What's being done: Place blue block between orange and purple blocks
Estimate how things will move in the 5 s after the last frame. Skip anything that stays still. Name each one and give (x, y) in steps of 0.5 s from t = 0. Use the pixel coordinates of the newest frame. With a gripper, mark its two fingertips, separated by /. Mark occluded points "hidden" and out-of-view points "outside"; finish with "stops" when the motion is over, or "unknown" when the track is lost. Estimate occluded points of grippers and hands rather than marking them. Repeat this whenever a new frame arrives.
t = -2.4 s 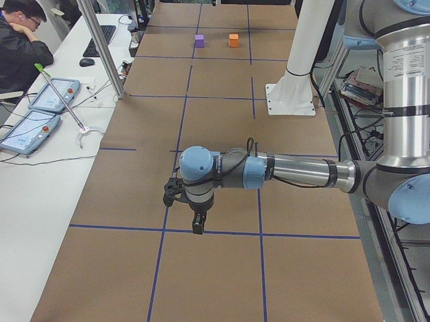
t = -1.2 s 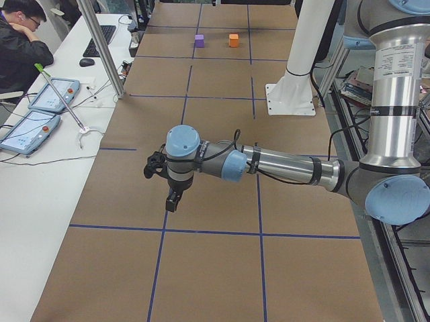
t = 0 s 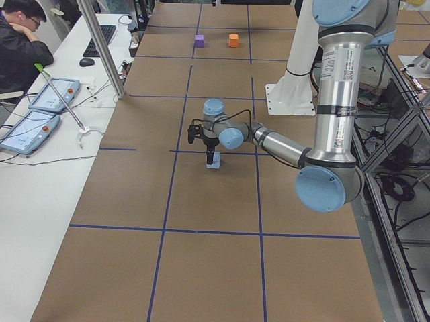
light blue block: (214, 160) (211, 150) (208, 140) (207, 124) (211, 99) (212, 97) stops
left gripper: (210, 164)/(211, 158) (208, 155)/(209, 149) (206, 145)/(207, 139) (206, 130)/(207, 124) (210, 105)/(211, 99) (209, 102)/(210, 97) (208, 99)/(209, 95) (201, 108)/(203, 103) (174, 163)/(180, 155) (171, 208)/(177, 198) (186, 226)/(190, 218)
right gripper: (214, 6)/(214, 4) (214, 6)/(214, 4) (214, 6)/(214, 4) (214, 6)/(214, 4) (214, 6)/(214, 4) (214, 6)/(214, 4) (214, 6)/(214, 4) (213, 6)/(213, 4) (210, 9)/(210, 6) (207, 18)/(207, 16) (205, 40)/(205, 37)

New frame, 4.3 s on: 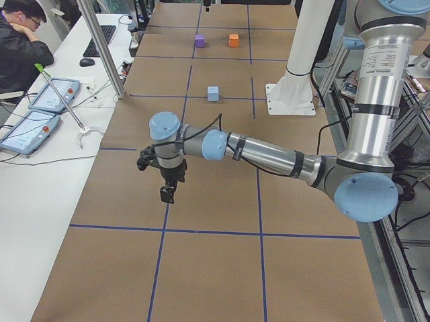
light blue block: (213, 94) (213, 94) (213, 94) (213, 94) (213, 94) (211, 91) (206, 83) (206, 69) (212, 48) (216, 38) (216, 39)
left gripper: (167, 203)/(173, 193) (181, 221)/(186, 212) (195, 237)/(198, 229) stops
right gripper: (207, 11)/(207, 9) (206, 34)/(206, 31) (205, 55)/(205, 52) (208, 72)/(208, 68) (211, 88)/(211, 83) (211, 95)/(211, 90) (204, 87)/(205, 82) (204, 72)/(205, 68) (211, 51)/(212, 47) (215, 40)/(216, 37) (215, 37)/(215, 34)

